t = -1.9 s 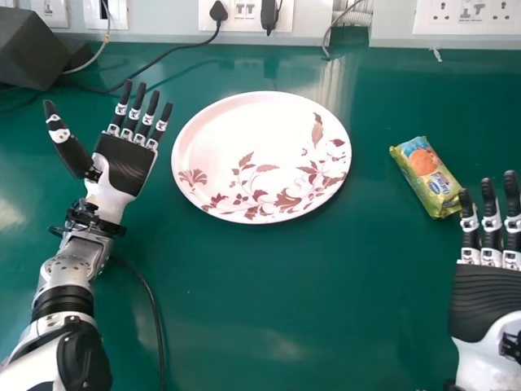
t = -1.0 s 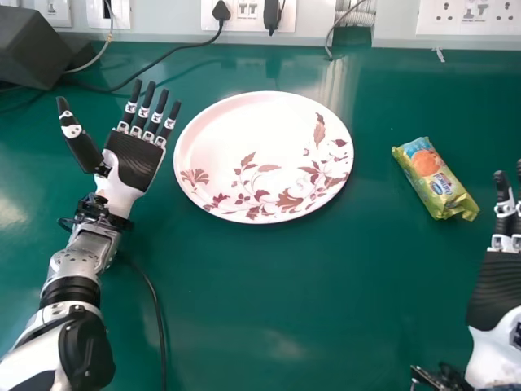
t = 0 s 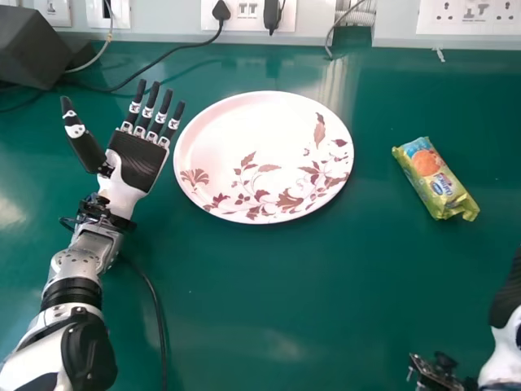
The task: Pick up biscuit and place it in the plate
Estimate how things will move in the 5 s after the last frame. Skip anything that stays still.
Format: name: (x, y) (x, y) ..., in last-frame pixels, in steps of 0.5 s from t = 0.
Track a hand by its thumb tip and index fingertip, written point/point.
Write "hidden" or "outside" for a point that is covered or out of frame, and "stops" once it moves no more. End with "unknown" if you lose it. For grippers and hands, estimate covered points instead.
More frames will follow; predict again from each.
right robot hand: outside (514, 189)/(519, 138) (486, 181)/(519, 122) (445, 162)/(519, 102) (402, 155)/(497, 91) (382, 149)/(483, 82) (382, 141)/(482, 79) (390, 139)/(486, 86) (394, 146)/(481, 103) (391, 157)/(470, 118) (388, 165)/(460, 129)

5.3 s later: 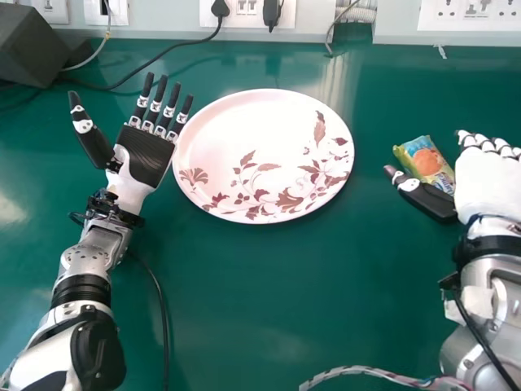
yellow-green biscuit packet: (433, 178) (433, 178) (434, 178) (434, 177) (435, 176) (439, 175) (442, 173) (448, 174) (454, 178) (457, 178) (459, 179)
left robot hand: (72, 92)/(151, 73) (72, 92)/(151, 73) (72, 92)/(151, 73) (73, 91)/(151, 72) (73, 92)/(152, 72) (74, 93)/(152, 72) (75, 95)/(153, 72) (79, 95)/(156, 72) (90, 93)/(164, 68) (91, 102)/(160, 71) (102, 108)/(170, 80)
right robot hand: (387, 168)/(457, 133) (392, 173)/(460, 143) (392, 175)/(457, 147) (392, 177)/(454, 151) (392, 177)/(452, 153) (399, 176)/(459, 152) (405, 174)/(465, 151) (414, 178)/(469, 157) (429, 177)/(472, 160) (433, 176)/(475, 162) (436, 175)/(477, 163)

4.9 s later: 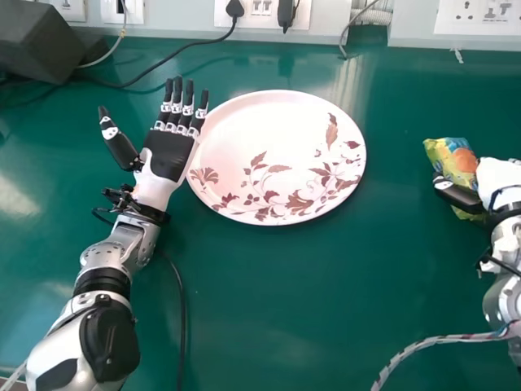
yellow-green biscuit packet: (460, 178) (457, 180) (455, 182) (450, 187) (444, 187) (438, 181) (432, 167) (427, 152) (415, 134) (391, 109) (364, 102)
left robot hand: (102, 108)/(169, 80) (104, 108)/(172, 82) (103, 107)/(170, 81) (97, 105)/(166, 77) (99, 102)/(169, 75) (100, 99)/(171, 73) (93, 96)/(165, 69) (88, 94)/(159, 68) (80, 94)/(153, 66) stops
right robot hand: (436, 174)/(478, 163) (435, 176)/(475, 164) (432, 177)/(474, 165) (427, 179)/(471, 167) (418, 177)/(462, 165) (411, 171)/(457, 158) (404, 157)/(453, 142) (397, 144)/(450, 125) (384, 127)/(438, 105) (361, 104)/(415, 78) (336, 99)/(388, 71)

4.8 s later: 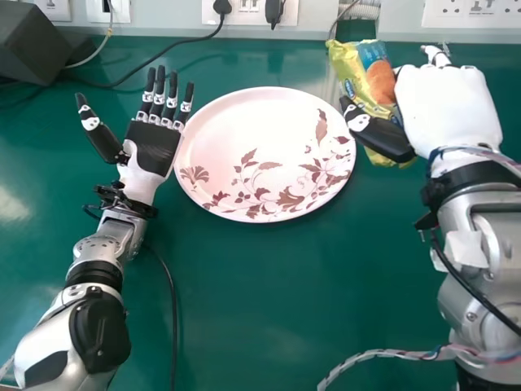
yellow-green biscuit packet: (373, 103) (352, 101) (339, 109) (317, 108) (298, 112) (285, 124) (275, 137) (274, 148) stops
right robot hand: (344, 99)/(396, 72) (326, 99)/(374, 69) (315, 108)/(360, 80) (296, 109)/(337, 80) (279, 115)/(316, 84) (266, 130)/(299, 97) (257, 142)/(289, 113) (255, 150)/(289, 126) stops

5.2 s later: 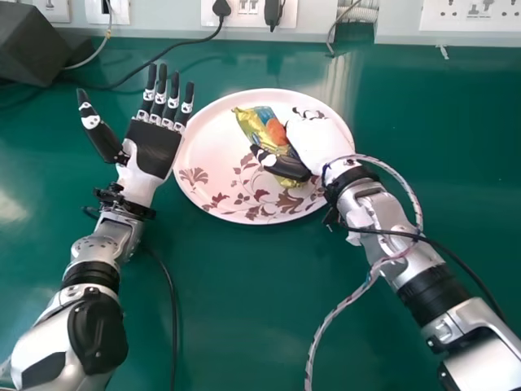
yellow-green biscuit packet: (271, 146) (270, 150) (269, 154) (269, 156) stops
left robot hand: (81, 90)/(153, 64) (75, 88)/(150, 60) (74, 85)/(151, 56) (74, 84)/(152, 55) (73, 83)/(153, 54) (73, 83)/(154, 54) (74, 82)/(154, 53) (74, 81)/(155, 53) (74, 81)/(155, 54) (79, 81)/(159, 56) (79, 82)/(158, 57)
right robot hand: (252, 147)/(284, 125) (250, 150)/(278, 128) (247, 154)/(273, 127) (244, 157)/(270, 124) (241, 160)/(268, 120) (239, 155)/(268, 111) (237, 145)/(268, 95) (235, 135)/(269, 78) (243, 125)/(281, 65) (264, 110)/(305, 48) (285, 104)/(328, 38)

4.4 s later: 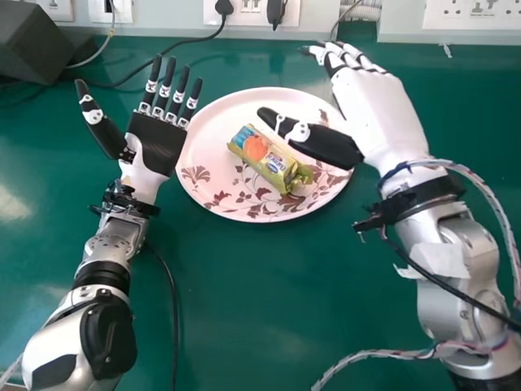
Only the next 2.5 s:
left robot hand: (79, 81)/(159, 56) (79, 81)/(158, 57) (80, 82)/(157, 58) (79, 82)/(154, 59) (72, 84)/(147, 59) (59, 86)/(135, 58)
right robot hand: (260, 112)/(300, 50) (280, 105)/(323, 40) (301, 99)/(346, 31) (307, 106)/(354, 23) (331, 116)/(369, 18) (373, 129)/(401, 17)

